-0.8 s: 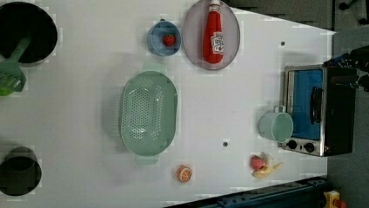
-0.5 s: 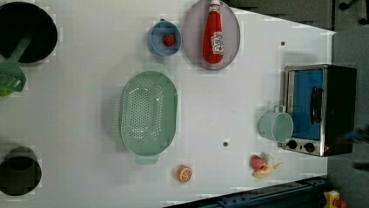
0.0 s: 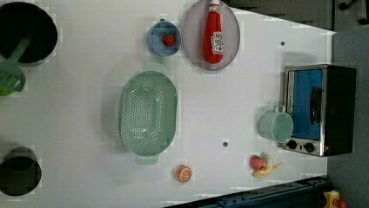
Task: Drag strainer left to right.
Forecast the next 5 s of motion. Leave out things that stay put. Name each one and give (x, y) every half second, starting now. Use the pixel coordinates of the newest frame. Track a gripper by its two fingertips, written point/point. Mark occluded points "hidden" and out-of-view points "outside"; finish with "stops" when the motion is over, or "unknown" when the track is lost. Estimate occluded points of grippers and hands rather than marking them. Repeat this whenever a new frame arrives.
green oval strainer: (149, 114) (149, 114) (149, 114) (149, 114) (150, 114) (154, 113) (161, 113) (176, 115) (194, 119) (214, 116) (233, 112)
black robot gripper: outside (257, 114)/(277, 140) (182, 117)/(197, 146) (160, 110)/(170, 139) (149, 103)/(154, 131) (158, 96)/(161, 123) (162, 97)/(164, 123) (179, 99)/(180, 125) (196, 105)/(197, 130) (214, 102)/(216, 126) (233, 98)/(234, 122)

